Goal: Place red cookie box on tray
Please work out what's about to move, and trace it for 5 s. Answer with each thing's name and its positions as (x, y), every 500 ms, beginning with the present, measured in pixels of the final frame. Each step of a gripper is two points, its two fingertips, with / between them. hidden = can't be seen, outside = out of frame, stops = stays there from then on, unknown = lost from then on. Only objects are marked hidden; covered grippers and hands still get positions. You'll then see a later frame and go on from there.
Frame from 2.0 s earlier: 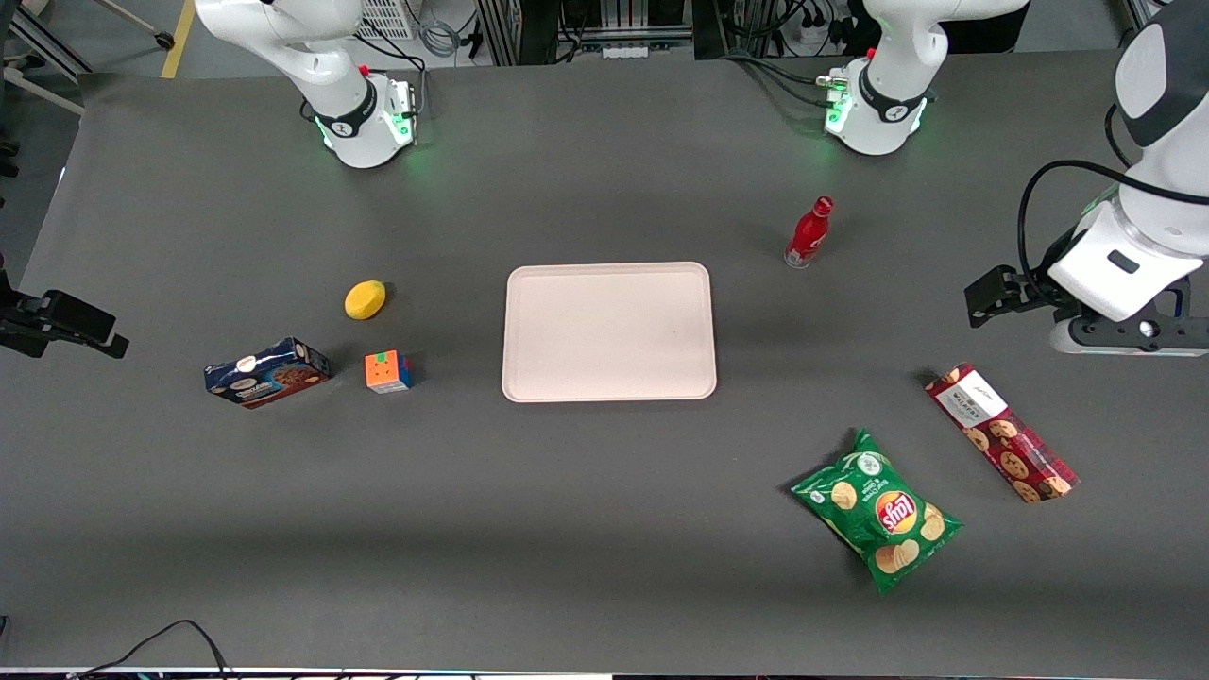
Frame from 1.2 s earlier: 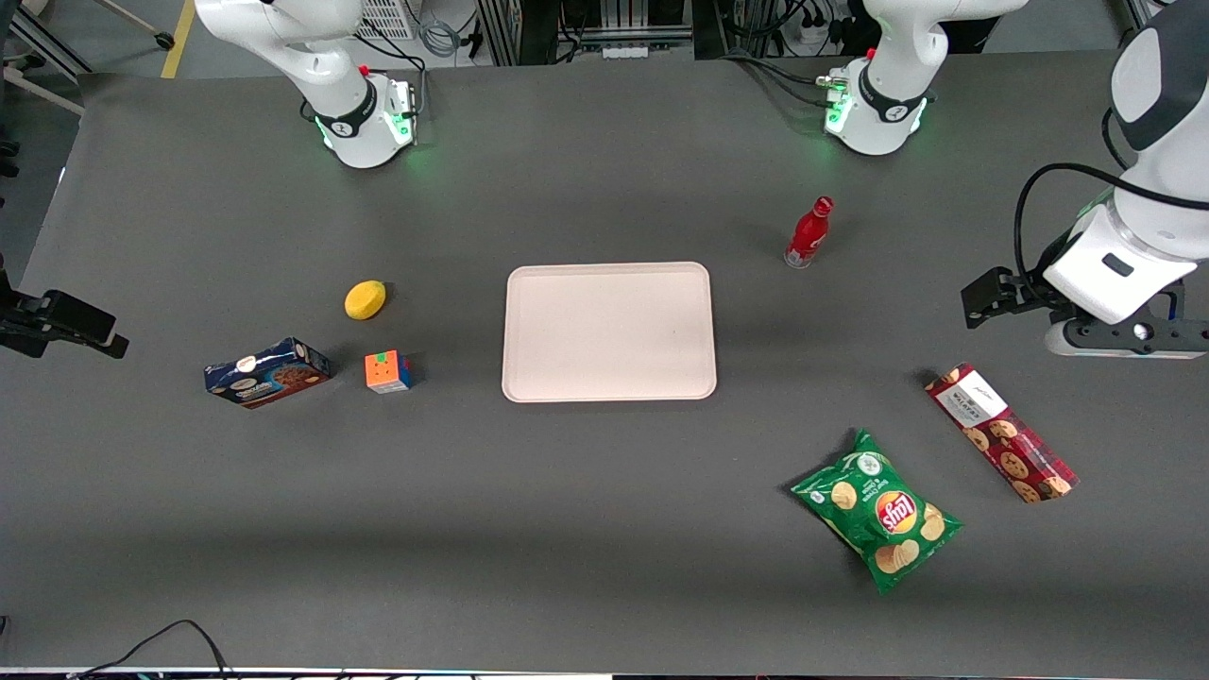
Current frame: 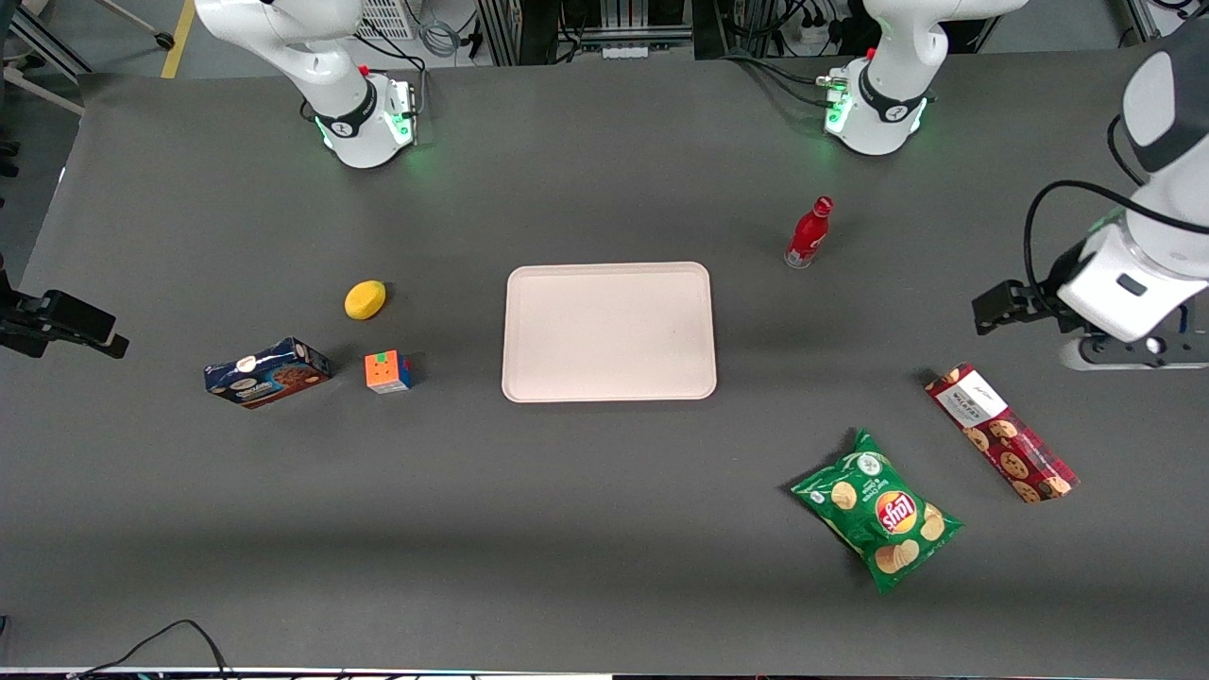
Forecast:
red cookie box: (1001, 434) (1001, 434) (1001, 434) (1001, 434) (1001, 434) (1001, 434) (996, 434) (994, 406) (994, 357) (896, 311) (740, 265)
gripper: (980, 328)/(1056, 325) (1011, 354)/(1072, 325) (1023, 392)/(1072, 354) (1005, 425)/(1044, 389) (983, 444)/(1020, 410) (974, 452)/(1008, 420) (982, 443)/(994, 431) (999, 417)/(1010, 407) (1022, 354)/(1039, 345) (868, 315)/(887, 312) (720, 273)/(738, 272)

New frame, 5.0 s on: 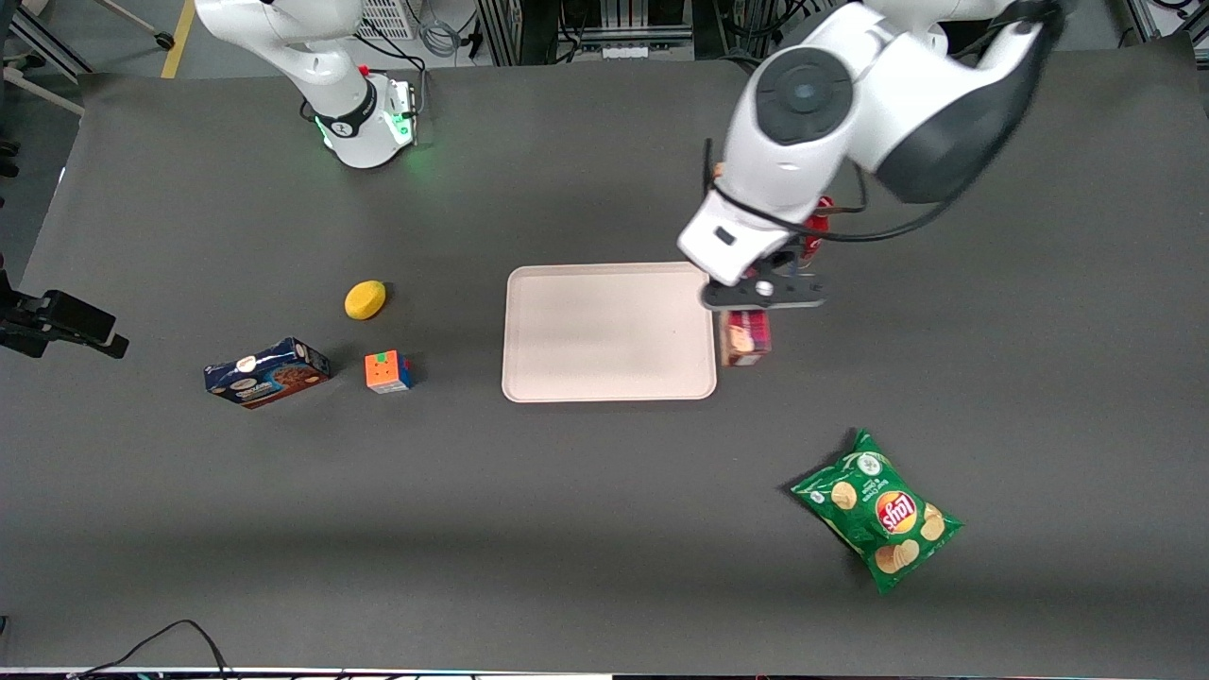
red cookie box: (742, 264) (680, 281) (673, 303) (679, 312) (684, 321) stops
gripper: (724, 274)/(743, 273) (668, 279)/(684, 278) (668, 301)/(683, 300) (665, 326)/(679, 325) (668, 321)/(682, 319) (667, 320)/(680, 319) (664, 328)/(685, 327) (665, 340)/(716, 338) (689, 325)/(749, 327) (876, 308)/(959, 313) (1016, 317)/(1103, 317)

